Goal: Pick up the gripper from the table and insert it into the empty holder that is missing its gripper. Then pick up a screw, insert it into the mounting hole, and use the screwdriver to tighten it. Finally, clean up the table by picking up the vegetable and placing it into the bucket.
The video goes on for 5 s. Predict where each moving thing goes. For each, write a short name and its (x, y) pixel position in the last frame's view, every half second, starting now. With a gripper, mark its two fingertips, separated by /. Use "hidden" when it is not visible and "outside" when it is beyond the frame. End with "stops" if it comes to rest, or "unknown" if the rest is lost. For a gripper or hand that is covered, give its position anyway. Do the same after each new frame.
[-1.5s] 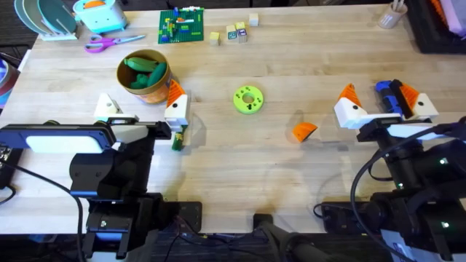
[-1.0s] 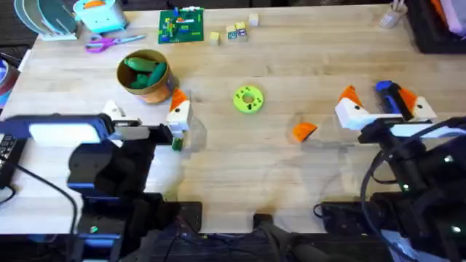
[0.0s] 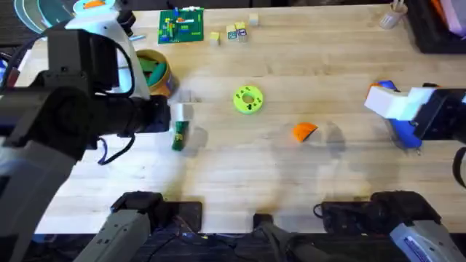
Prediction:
left gripper: (122, 102)/(177, 103) (152, 56)/(223, 73) (182, 11)/(268, 44) (188, 1)/(276, 38) (187, 39)/(266, 73) (187, 77)/(255, 108) (191, 94)/(252, 125) (192, 97)/(252, 127) (193, 97)/(253, 128) (204, 102)/(260, 142) (224, 114)/(270, 170)
right gripper: (372, 86)/(424, 84) (372, 86)/(424, 84) (372, 86)/(424, 84) (372, 86)/(424, 84) (372, 86)/(424, 84) (372, 86)/(424, 84) (372, 86)/(424, 84) (372, 86)/(424, 84) (372, 86)/(424, 84) (364, 94)/(414, 92) (327, 124)/(367, 118)

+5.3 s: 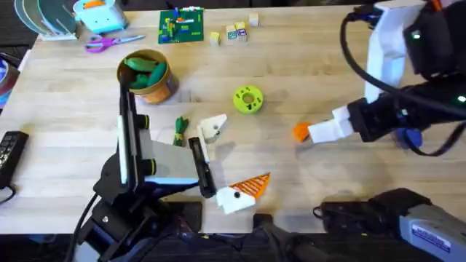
orange gripper finger: (304, 132) (304, 132) (306, 123) (308, 115) (278, 115) (251, 127) (244, 131) (235, 126) (222, 123) stops
left gripper: (226, 115)/(270, 172) (226, 115)/(270, 173) (226, 115)/(270, 173) (226, 115)/(270, 173) (226, 115)/(270, 173) (226, 115)/(270, 173) (226, 115)/(270, 173) (221, 112)/(268, 166) (218, 109)/(266, 159) (216, 109)/(265, 154) (225, 113)/(266, 158)
right gripper: (307, 133)/(339, 124) (300, 133)/(318, 124) (303, 124)/(317, 120) (305, 116)/(315, 115) (279, 115)/(286, 119) (255, 125)/(261, 132) (252, 127)/(257, 134) (243, 122)/(250, 130) (227, 117)/(233, 126) (221, 115)/(227, 124) (227, 105)/(235, 116)

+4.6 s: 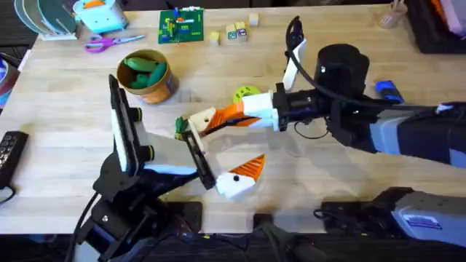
orange gripper finger: (216, 122) (220, 124) (224, 126) (227, 128) (227, 128) (227, 128) (227, 128) (227, 128) (227, 128) hidden hidden
left gripper: (216, 108)/(264, 154) (227, 115)/(266, 159) (239, 121)/(268, 165) (250, 127)/(269, 170) stops
right gripper: (221, 115)/(226, 124) (229, 103)/(238, 114) (237, 90)/(249, 104) (245, 78)/(260, 94) (243, 92)/(259, 98) (243, 104)/(257, 101) (246, 108)/(253, 103) (247, 105)/(251, 102) (249, 98)/(253, 96) (241, 103)/(245, 100) (227, 115)/(231, 112)

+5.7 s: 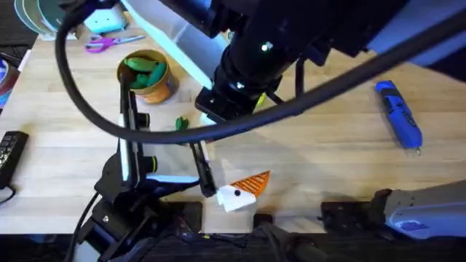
orange gripper finger: hidden hidden hidden hidden (227, 128) (227, 128) (227, 128) (228, 128) (232, 138) (236, 146) (235, 145)
small black screw: hidden hidden hidden hidden hidden hidden (216, 126) (216, 126) (219, 138) (222, 146) (221, 145)
left gripper: (250, 127)/(269, 170) (250, 127)/(269, 170) (250, 127)/(269, 170) (251, 127)/(269, 170) (251, 127)/(269, 170) (251, 127)/(269, 170) (251, 127)/(269, 170) (252, 128)/(269, 170) (256, 137)/(264, 158) (259, 145)/(260, 147) (258, 144)/(259, 146)
right gripper: (215, 124)/(219, 122) (214, 125)/(218, 122) (214, 126)/(218, 123) (214, 127)/(218, 124) (211, 130)/(222, 122) (214, 133)/(240, 107) (253, 131)/(285, 96) (291, 147)/(324, 113) (300, 173)/(325, 141) (298, 177)/(320, 143) (317, 146)/(345, 120)

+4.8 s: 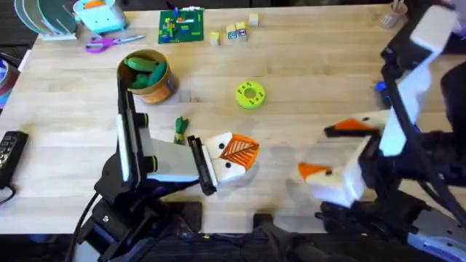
blue electric screwdriver: (399, 116) (399, 116) (399, 116) (399, 116) (399, 116) (399, 116) (400, 116) (400, 115) (399, 115) (431, 84) (450, 53)
right gripper: (299, 164)/(325, 132) (355, 110)/(384, 98) (374, 98)/(406, 92) (372, 108)/(405, 99) (374, 107)/(404, 99) (376, 107)/(404, 98) (378, 106)/(403, 99) (382, 103)/(402, 98) (383, 101)/(403, 97) (419, 66)/(441, 63) outside

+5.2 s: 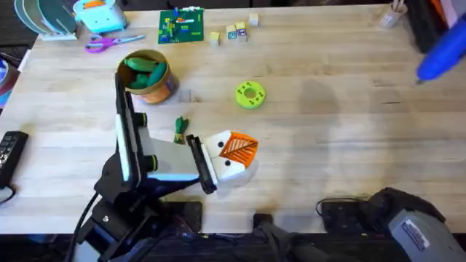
blue electric screwdriver: (451, 44) (341, 39) (306, 34) (288, 52) (243, 68) (241, 73) (237, 77) (237, 75) (254, 58) (269, 38) (300, 23)
right gripper: outside (339, 14)/(372, 1) (299, 15)/(331, 0) (275, 51)/(308, 29) (222, 82)/(251, 53) (220, 86)/(248, 57) (217, 89)/(245, 58) (218, 85)/(246, 56) (233, 67)/(266, 39) (252, 46)/(281, 18) (292, 33)/(311, 10)

